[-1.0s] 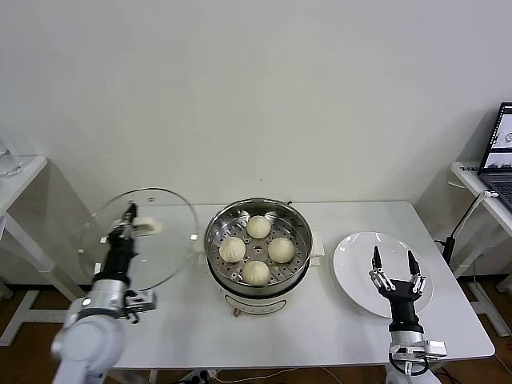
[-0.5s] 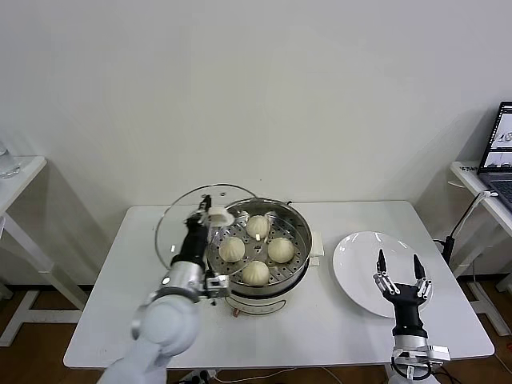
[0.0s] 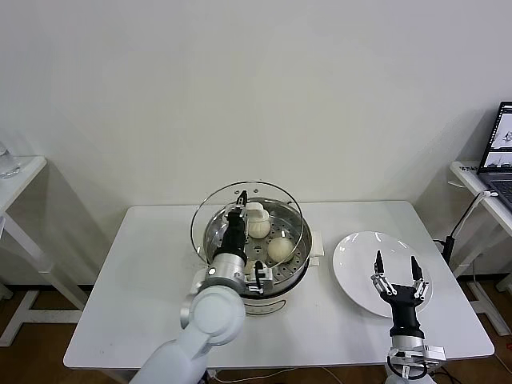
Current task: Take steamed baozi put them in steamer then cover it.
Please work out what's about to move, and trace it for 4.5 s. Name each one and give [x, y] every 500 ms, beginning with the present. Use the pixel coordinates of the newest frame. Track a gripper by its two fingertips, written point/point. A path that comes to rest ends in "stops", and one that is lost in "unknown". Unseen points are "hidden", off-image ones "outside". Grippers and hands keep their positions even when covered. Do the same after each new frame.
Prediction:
glass lid with white handle: [247, 227] [253, 232] [258, 236] [258, 239] stops
robot's left gripper: [241, 192]/[242, 196] [253, 195]/[253, 199] [257, 201]/[258, 204] [257, 205]/[257, 209] [257, 207]/[257, 211] [257, 203]/[257, 218] [244, 203]/[247, 226] [178, 212]/[206, 232] [127, 232]/[167, 242] [118, 243]/[159, 250]
robot's right gripper: [417, 259]/[383, 254] [416, 262]/[382, 257] [414, 263]/[380, 258] [411, 263]/[377, 258] [410, 262]/[376, 258] [411, 262]/[377, 257] [410, 261]/[377, 257] [409, 258]/[376, 254] [408, 251]/[374, 248] [405, 250]/[370, 247]

